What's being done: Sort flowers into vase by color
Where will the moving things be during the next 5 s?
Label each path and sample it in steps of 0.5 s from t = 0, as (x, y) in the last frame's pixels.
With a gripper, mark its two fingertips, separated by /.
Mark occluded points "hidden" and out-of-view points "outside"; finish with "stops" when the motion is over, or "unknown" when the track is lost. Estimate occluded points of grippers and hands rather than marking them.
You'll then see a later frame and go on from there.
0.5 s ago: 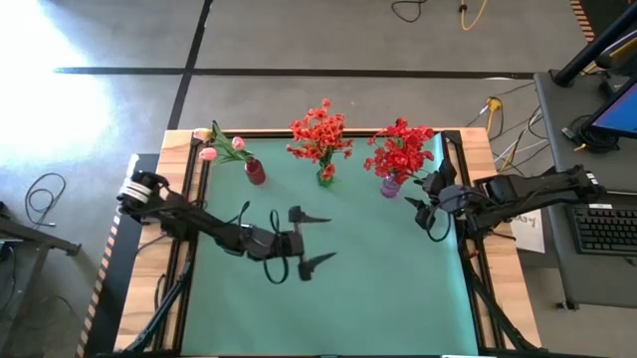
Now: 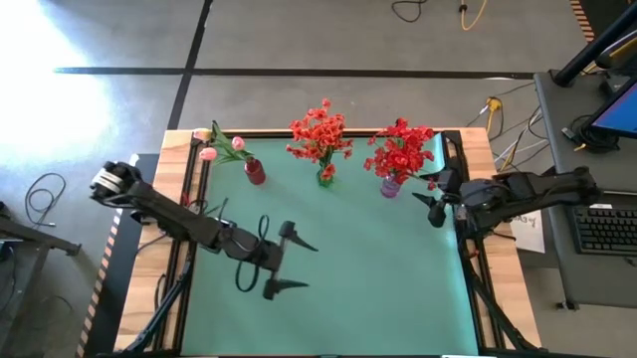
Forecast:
robot's left gripper: (320, 253)/(311, 285) (278, 240)/(266, 272) (258, 229)/(248, 261) (255, 218)/(247, 249) (249, 217)/(241, 247) (247, 216)/(238, 246) (250, 214)/(243, 244) (254, 217)/(246, 246) (257, 219)/(249, 248) (259, 221)/(251, 250) (261, 223)/(253, 251)
robot's right gripper: (412, 193)/(418, 178) (423, 193)/(425, 177) (416, 197)/(417, 180) (429, 199)/(427, 182) (420, 209)/(418, 193) (414, 218)/(411, 201) (411, 209)/(411, 193) (411, 209)/(411, 193) (404, 216)/(404, 201) (405, 231)/(402, 215) (403, 227)/(401, 212)

